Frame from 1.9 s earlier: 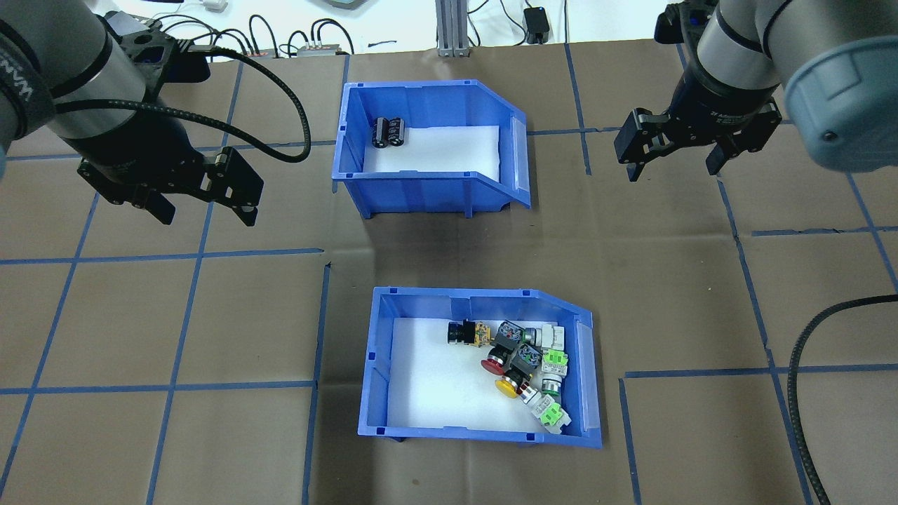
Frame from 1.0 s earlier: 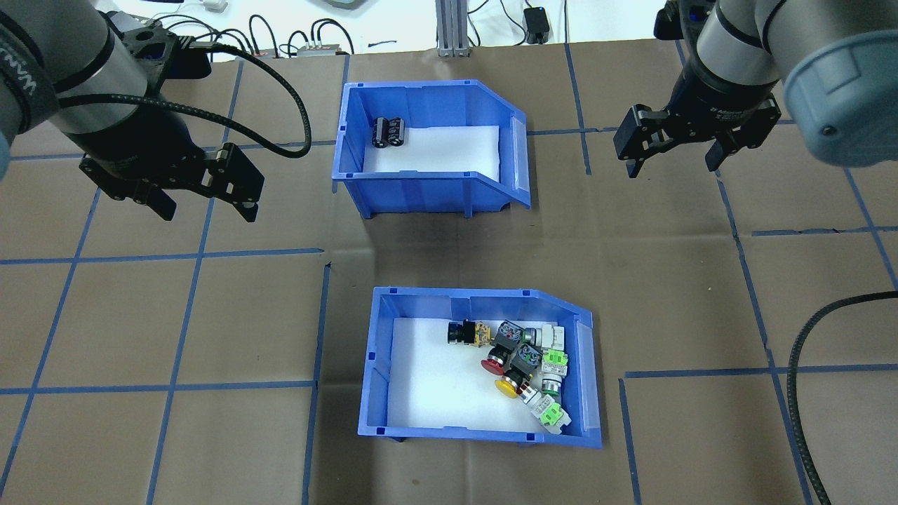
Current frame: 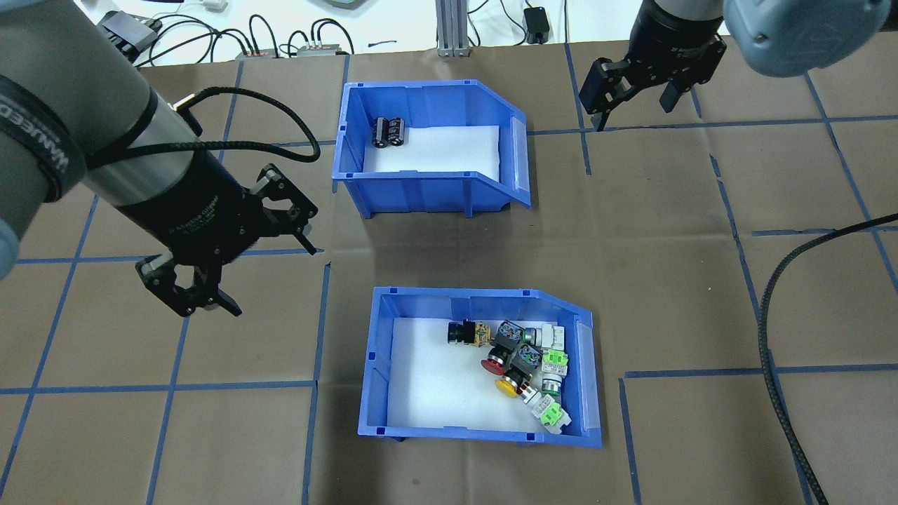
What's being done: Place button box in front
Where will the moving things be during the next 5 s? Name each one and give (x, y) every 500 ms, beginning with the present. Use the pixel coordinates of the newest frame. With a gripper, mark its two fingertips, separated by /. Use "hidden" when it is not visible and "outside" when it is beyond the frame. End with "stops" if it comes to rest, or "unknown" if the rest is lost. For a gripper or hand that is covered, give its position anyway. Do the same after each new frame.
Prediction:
blue bin with push buttons: (480, 366) (480, 366) (480, 366) (480, 366) (480, 366) (480, 366) (480, 366) (480, 365) (468, 355) (418, 323) (374, 260)
blue bin with black capacitors: (432, 147) (432, 147) (432, 147) (432, 147) (432, 147) (432, 147) (432, 147) (432, 147) (439, 135) (488, 105) (563, 82)
robot's left gripper: (235, 304)/(305, 251) (288, 389)/(327, 313) (364, 431)/(375, 352) (411, 456)/(418, 383) (441, 455)/(441, 386) (441, 467)/(439, 399) (449, 468)/(448, 404) (453, 437)/(453, 431) (449, 420)/(449, 420) (375, 399)/(375, 399) (323, 321)/(323, 321)
robot's right gripper: (599, 126)/(663, 109) (547, 99)/(596, 72) (489, 123)/(520, 82) (429, 169)/(444, 123) (401, 193)/(409, 146) (403, 207)/(408, 162) (413, 207)/(414, 192) (419, 191)/(419, 189) (423, 174)/(423, 174) (478, 140)/(478, 139) (550, 115)/(550, 114)

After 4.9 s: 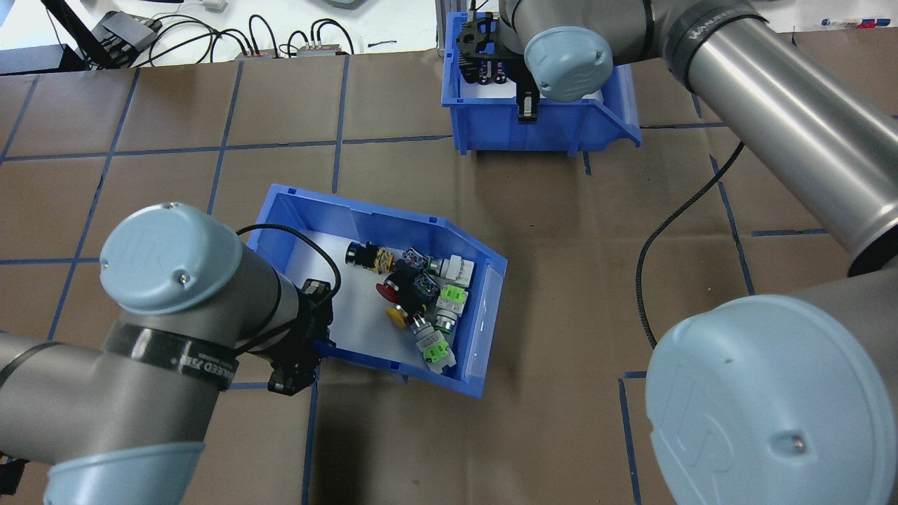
blue bin with push buttons: (373, 289) (382, 187) (426, 127) (461, 100) (464, 113) (460, 121) stops
blue bin with black capacitors: (539, 83) (631, 85) (713, 107) (767, 138) (777, 154) (774, 164) (753, 194) (703, 237) (643, 265) (584, 286) (525, 294)
robot's left gripper: (327, 350)/(327, 350) (341, 222)/(341, 222) (387, 135)/(388, 135) (433, 142)/(436, 131) (444, 154)/(449, 110) (412, 147)/(427, 101) (313, 141)/(357, 98) (206, 146)/(280, 122) (173, 233)/(254, 225) (154, 253)/(233, 256) (154, 246)/(233, 250)
robot's right gripper: (529, 118)/(529, 118) (638, 118)/(638, 117) (736, 142)/(735, 141) (787, 186)/(787, 185) (795, 210)/(795, 209) (794, 214)/(794, 213) (782, 248)/(782, 247) (712, 296)/(712, 295) (645, 328)/(645, 326) (586, 348)/(586, 347) (514, 356)/(514, 355)

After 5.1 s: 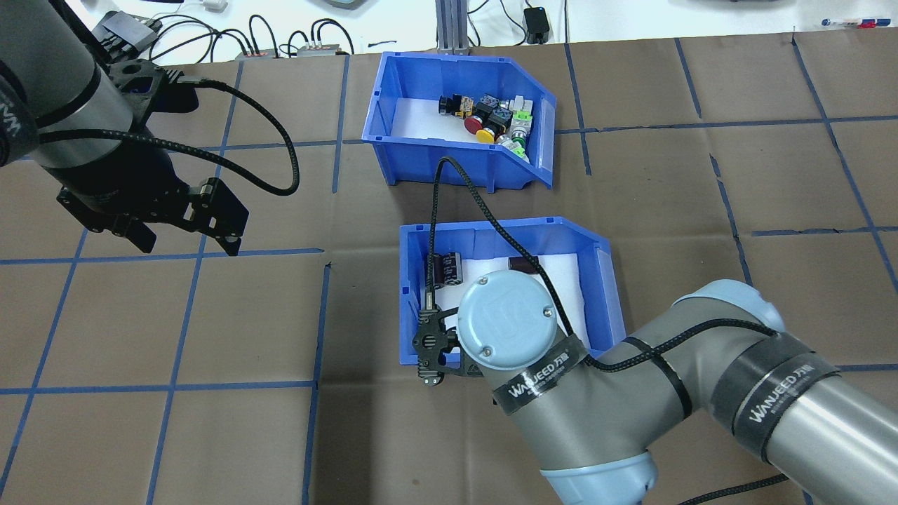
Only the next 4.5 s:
blue bin with black capacitors: (511, 296) (494, 307) stops
robot's right gripper: (503, 359)/(503, 357) (480, 373)/(480, 371) (481, 385)/(481, 368) (483, 407)/(485, 344) (496, 374)/(504, 309) (548, 309)/(575, 248) (623, 225)/(675, 182) (647, 136)/(719, 127) (629, 126)/(705, 122) (629, 127)/(706, 121)

